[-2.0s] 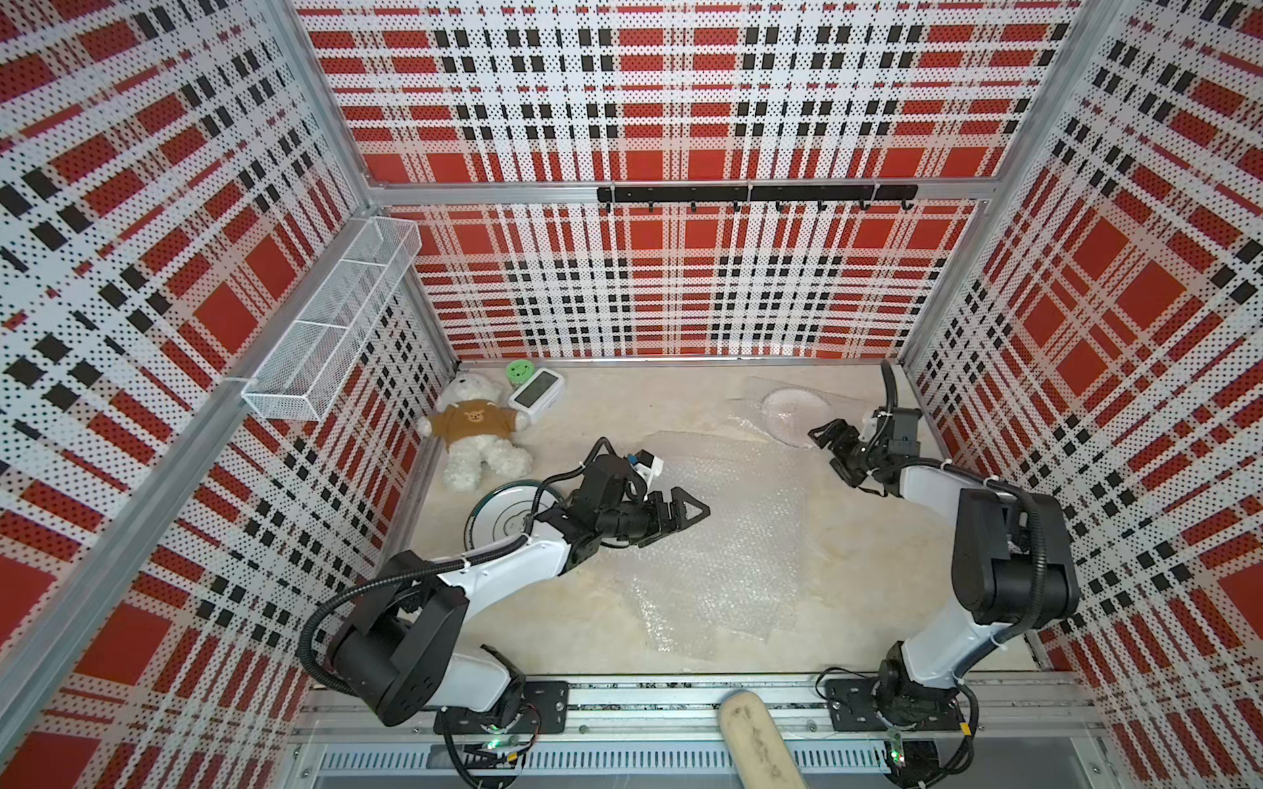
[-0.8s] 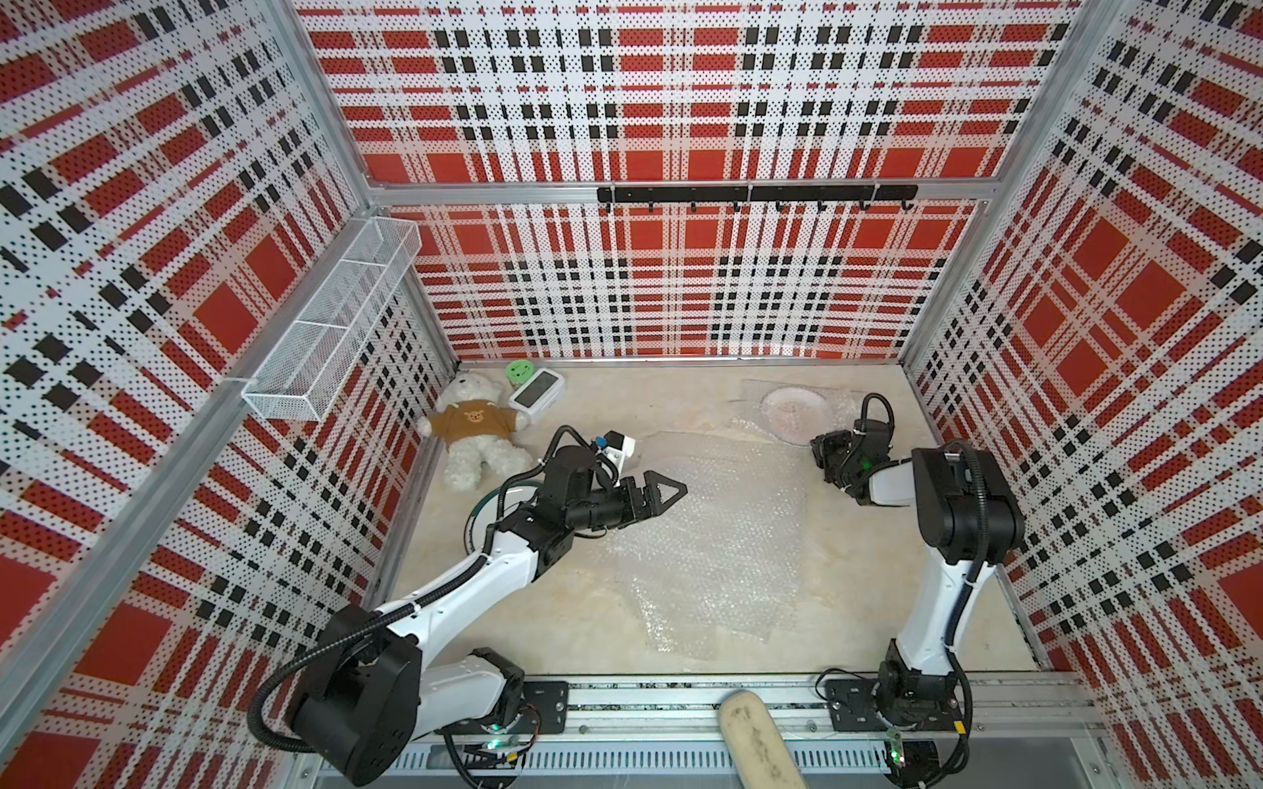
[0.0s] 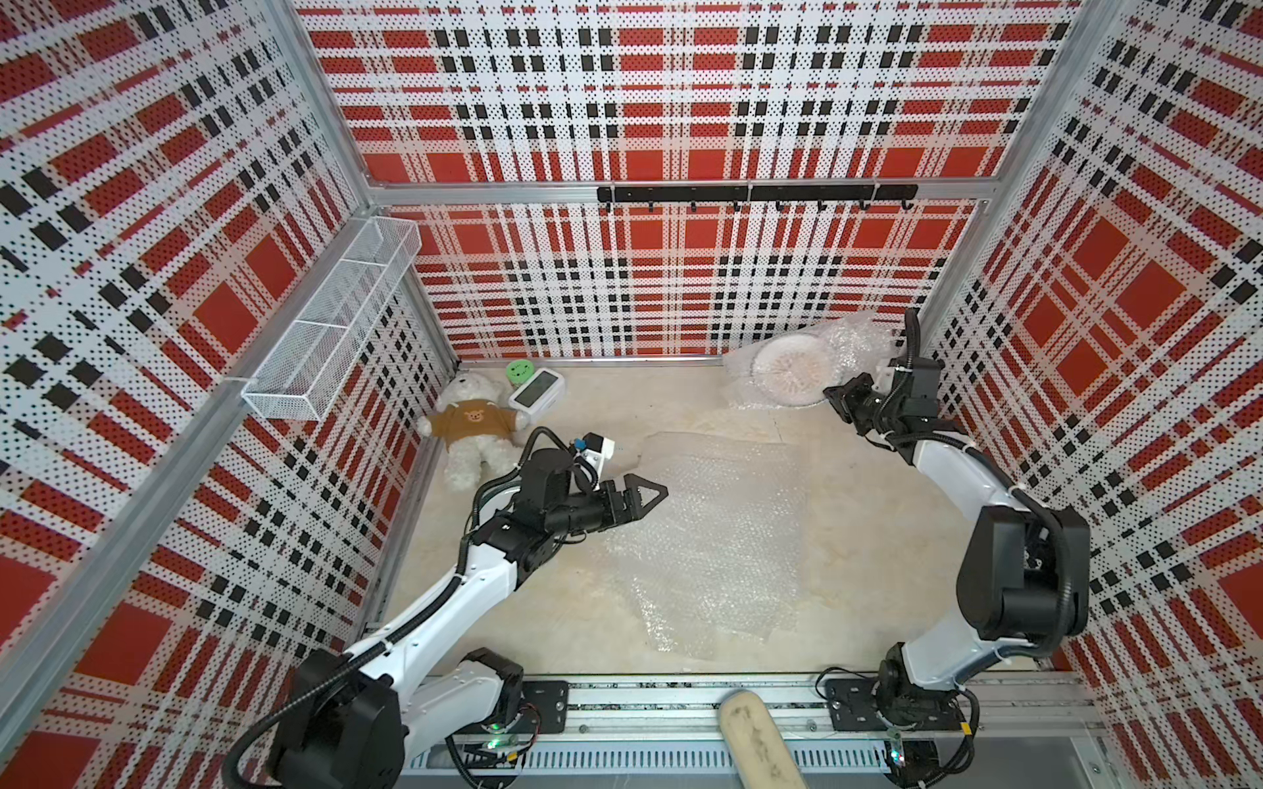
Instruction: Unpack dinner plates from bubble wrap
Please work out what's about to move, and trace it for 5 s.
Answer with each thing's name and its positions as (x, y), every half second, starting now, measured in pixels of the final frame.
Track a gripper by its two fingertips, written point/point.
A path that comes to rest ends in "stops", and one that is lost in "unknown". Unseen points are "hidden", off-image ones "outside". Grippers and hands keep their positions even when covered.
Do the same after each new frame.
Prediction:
white plate with orange sunburst: (793, 369) (738, 464) (727, 505) (722, 531) stops
clear bubble wrap sheet: (803, 365) (746, 452) (731, 492) (722, 519) stops
robot's left gripper: (637, 502)/(666, 492) (620, 510)/(651, 501) (622, 516)/(654, 509) (653, 535)/(687, 531) (665, 536)/(698, 532) (654, 544)/(677, 542) (663, 554)/(674, 554) (665, 560)/(667, 560) (656, 542)/(675, 539) (695, 542)/(696, 542) (704, 544)/(705, 544)
robot's right gripper: (823, 390)/(824, 392) (781, 468)/(782, 469) (763, 521)/(764, 522) (756, 520)/(763, 523) (758, 495)/(779, 498) (714, 531)/(737, 530) (711, 539)/(732, 536) (729, 537)/(730, 537) stops

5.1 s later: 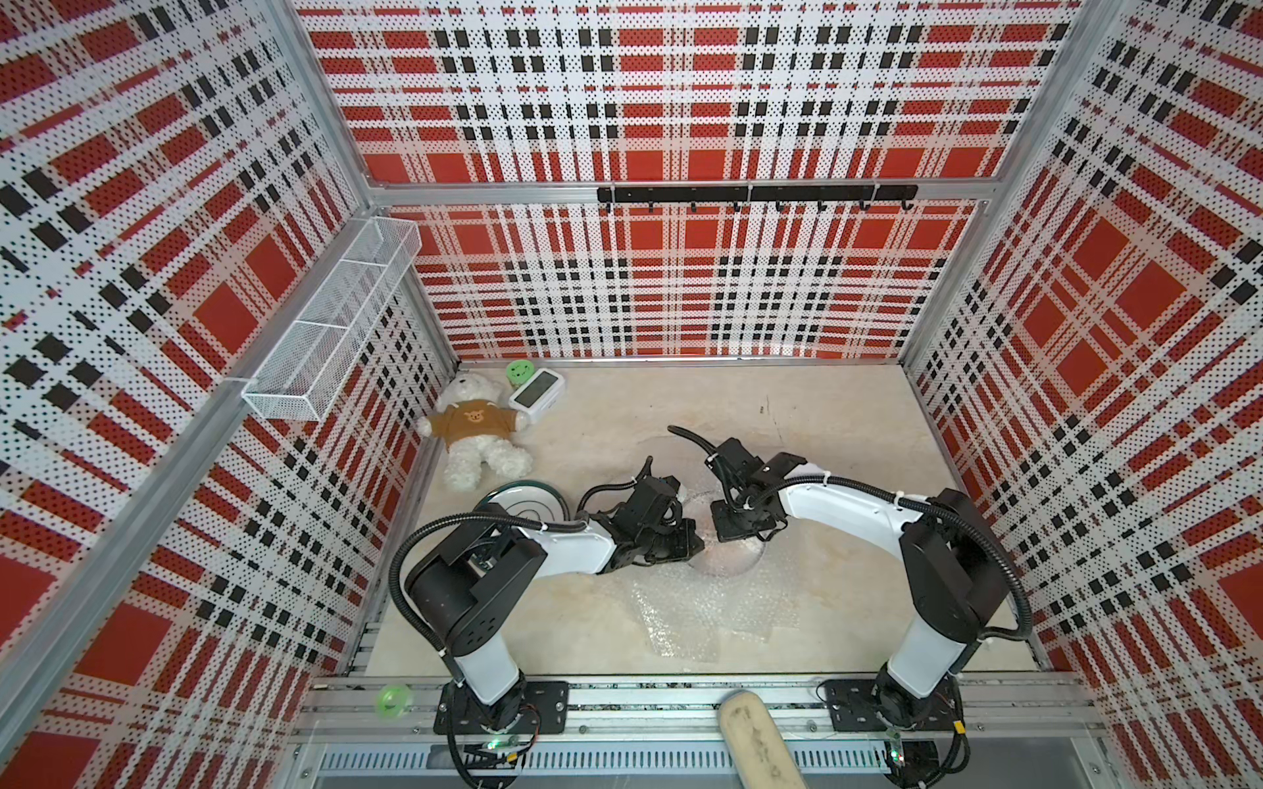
white plate with orange sunburst: (720, 535) (720, 533) (718, 531) (718, 531) (718, 531) (717, 531) (716, 531) (716, 531) (718, 517) (736, 459) (740, 428)
clear bubble wrap sheet: (720, 527) (720, 527) (722, 524) (726, 523) (732, 524) (731, 525) (728, 525) (728, 525) (728, 514) (735, 469) (739, 439)
robot's left gripper: (703, 547)/(704, 547) (700, 550)/(701, 549) (699, 548)/(700, 548) (699, 548)/(700, 548) (697, 546)/(698, 546) (698, 521)/(699, 521) (652, 535)/(677, 527) (668, 547)/(692, 540) (670, 532)/(693, 525) (630, 527)/(666, 532) (633, 504)/(678, 515)
robot's right gripper: (728, 530)/(729, 530) (733, 522)/(734, 522) (759, 505)/(760, 505) (792, 527)/(793, 527) (810, 525)/(832, 536) (784, 484)/(811, 492) (750, 524)/(768, 530) (751, 531)/(759, 534) (756, 522)/(758, 523) (779, 463)/(780, 465) (788, 429)/(789, 430)

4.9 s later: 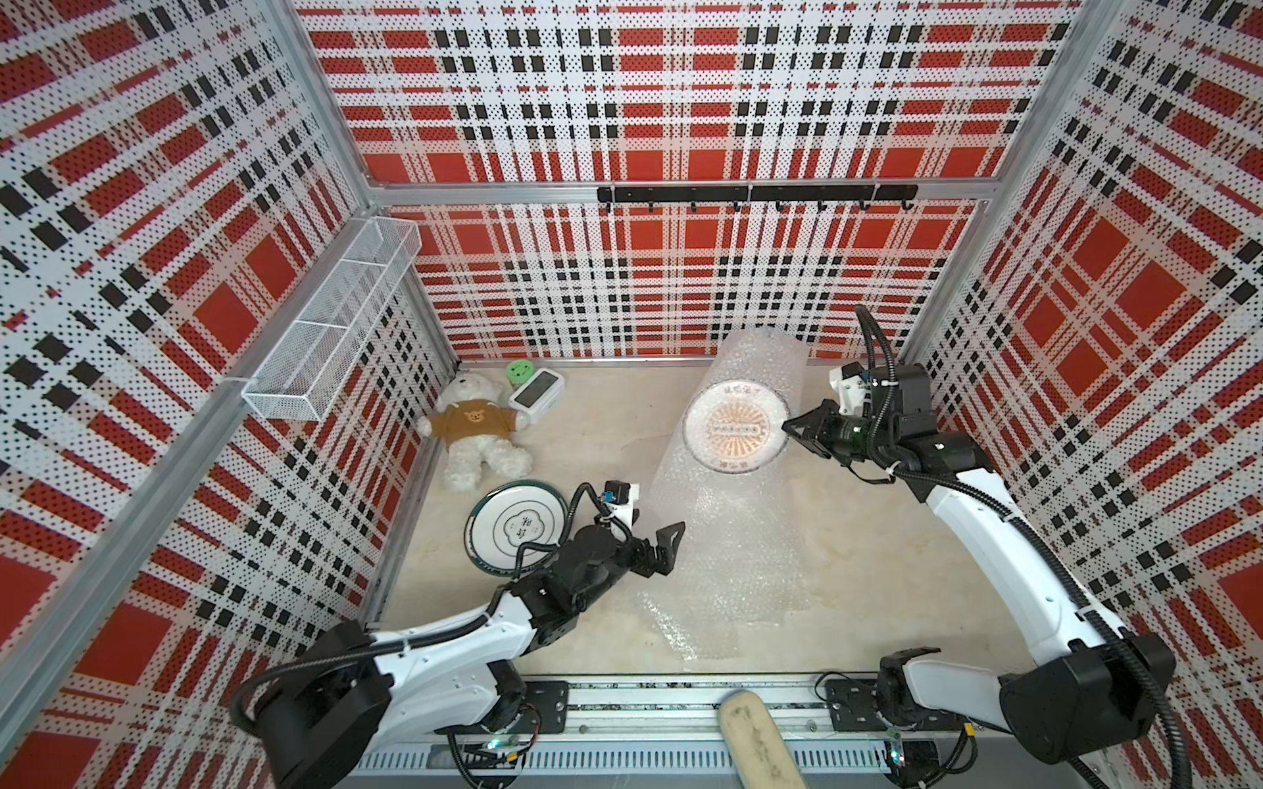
white plate with orange sunburst: (738, 426) (750, 438) (722, 491) (701, 529) stops
clear bubble wrap sheet: (738, 438) (744, 446) (710, 479) (716, 515) (716, 513) (712, 517) (712, 519) (712, 519) (712, 521) (723, 517) (734, 514)
robot's left gripper: (638, 511)/(682, 524) (604, 463)/(649, 460) (635, 440)/(636, 440) (675, 493)/(676, 493) (683, 511)/(684, 512) (697, 532)/(698, 533) (698, 533)/(699, 534) (695, 539)/(696, 540) (691, 540)/(692, 541) (687, 540)/(692, 544) (651, 502)/(690, 524)
robot's right gripper: (784, 426)/(785, 427) (800, 439)/(802, 440) (766, 480)/(767, 481) (740, 517)/(741, 518) (750, 477)/(775, 486) (693, 493)/(720, 499) (691, 509)/(701, 512) (706, 502)/(720, 505) (698, 518)/(727, 527) (705, 511)/(706, 512) (775, 478)/(776, 478)

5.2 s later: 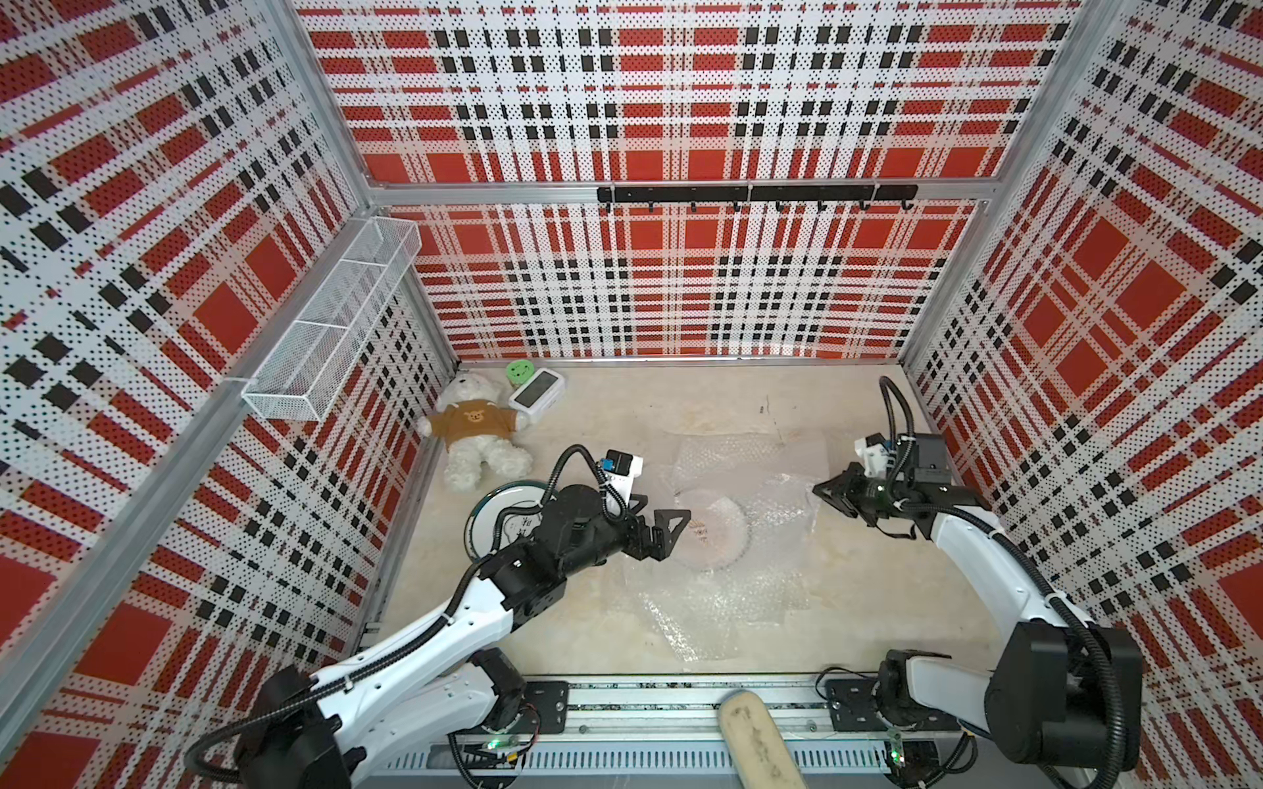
robot's left gripper: (649, 500)/(690, 515) (666, 519)/(711, 533) (669, 514)/(694, 522) (663, 512)/(665, 513) (611, 522)/(613, 522) (583, 493)/(613, 487) (644, 521)/(676, 524) (633, 558)/(662, 555) stops
robot's right gripper: (812, 490)/(813, 490) (813, 504)/(814, 504) (811, 504)/(812, 504) (811, 503)/(811, 504) (818, 496)/(822, 502) (842, 477)/(862, 499) (762, 501)/(800, 508) (712, 535)/(752, 532) (704, 528)/(741, 521) (718, 529)/(733, 525) (767, 509)/(768, 509)

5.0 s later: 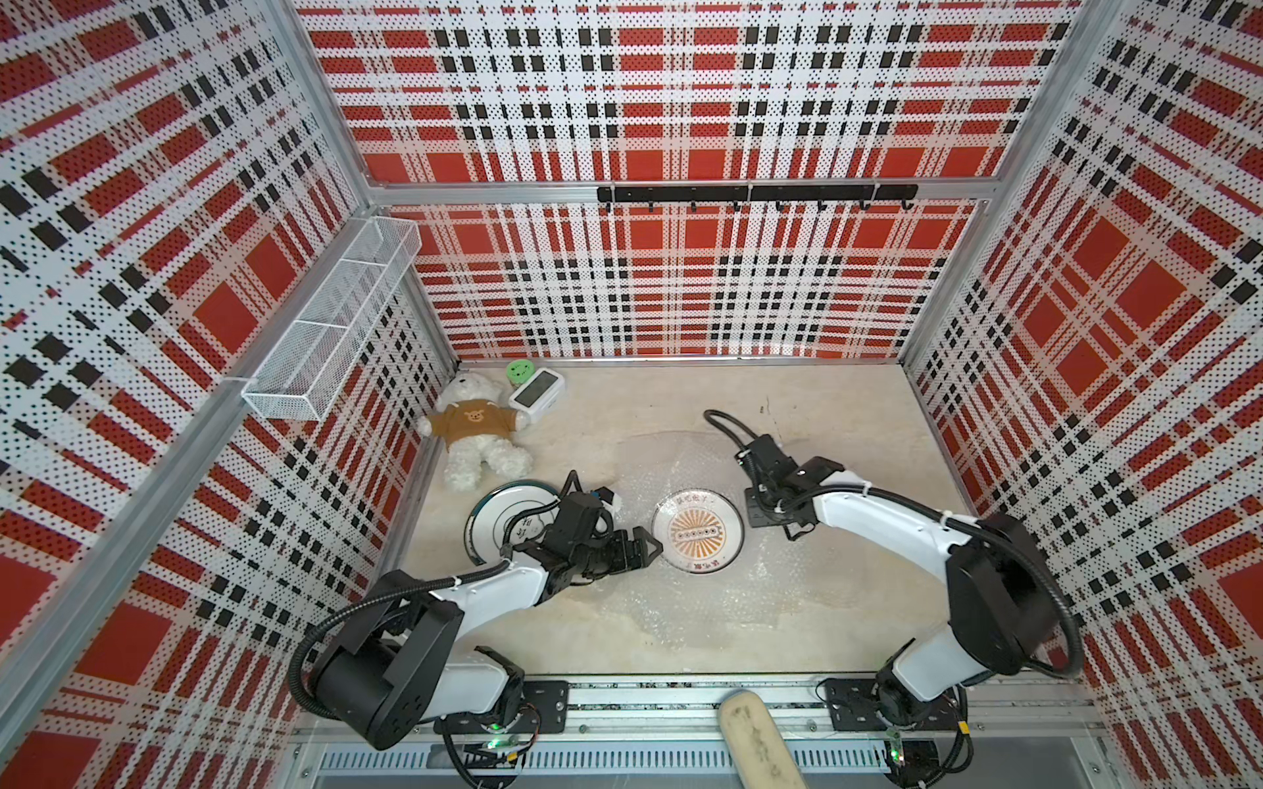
white plate with orange sunburst: (699, 531) (699, 531) (699, 531) (699, 531) (699, 531) (711, 523) (732, 510) (787, 477) (754, 475) (725, 482) (717, 483)
robot's left gripper: (626, 557)/(660, 547) (627, 557)/(661, 547) (637, 524)/(671, 518) (657, 569)/(693, 565) (660, 570)/(695, 565) (662, 569)/(696, 564) (659, 565)/(692, 559) (662, 561)/(694, 553) (652, 506)/(680, 495) (671, 501)/(687, 489) (678, 495)/(684, 490)
robot's right gripper: (767, 509)/(768, 509) (836, 510)/(863, 518) (779, 472)/(809, 478) (739, 516)/(758, 521) (733, 523)/(743, 526) (734, 522)/(736, 523) (764, 501)/(766, 502) (827, 477)/(829, 478) (797, 461)/(799, 462) (766, 473)/(767, 474) (760, 476)/(761, 477)

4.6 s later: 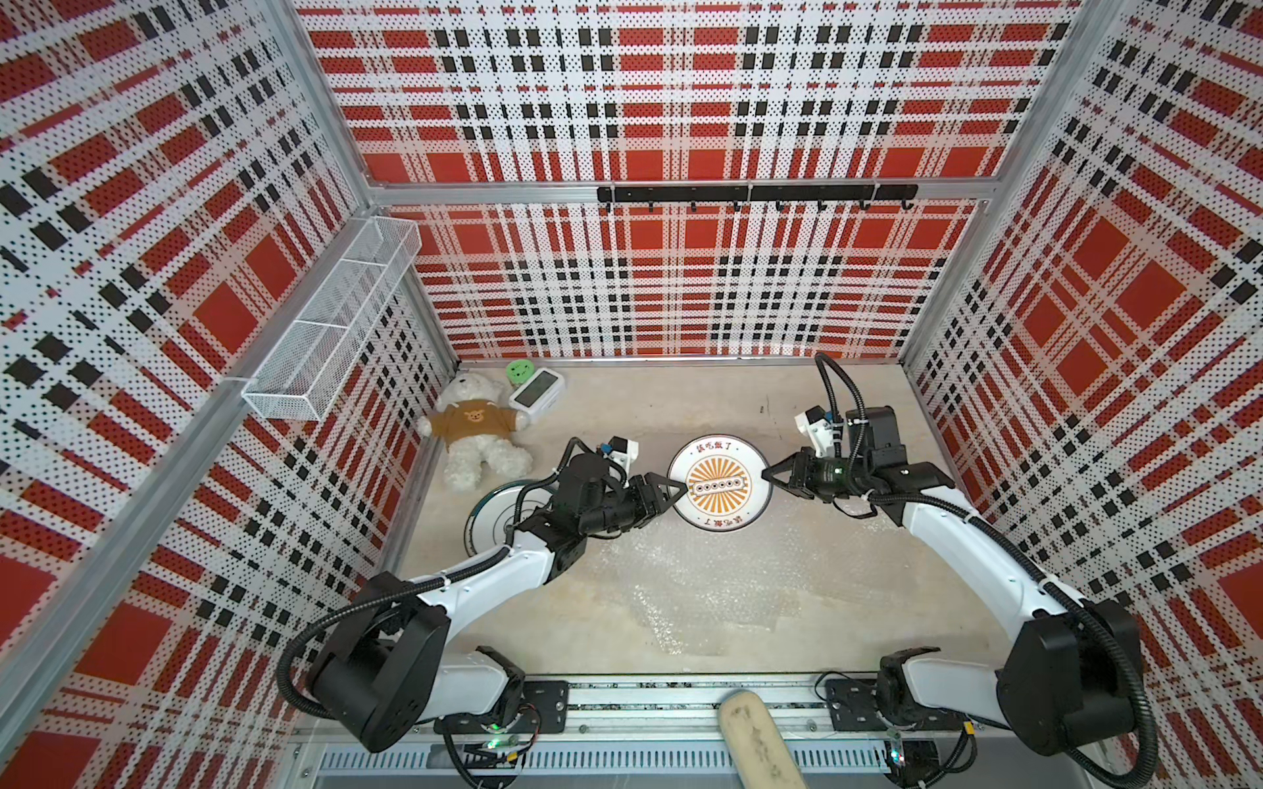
white plate with orange sunburst: (720, 483) (716, 483) (714, 483) (626, 499) (537, 514) (517, 525) stops
robot's left gripper: (674, 499)/(687, 489) (678, 495)/(683, 491) (676, 493)/(678, 491) (587, 503)/(589, 501) (503, 539)/(503, 536) (496, 552)/(496, 548) (493, 556)/(495, 543) (486, 571)/(495, 535) (459, 544)/(480, 493) (534, 445)/(586, 434) (478, 485)/(530, 470)
robot's right gripper: (763, 474)/(764, 475) (759, 477)/(761, 478) (754, 477)/(758, 479) (733, 441)/(757, 452) (689, 502)/(708, 495) (687, 504)/(706, 496) (687, 504)/(706, 496) (686, 510)/(707, 503) (684, 499)/(704, 492) (791, 410)/(834, 416) (844, 459)/(899, 468)

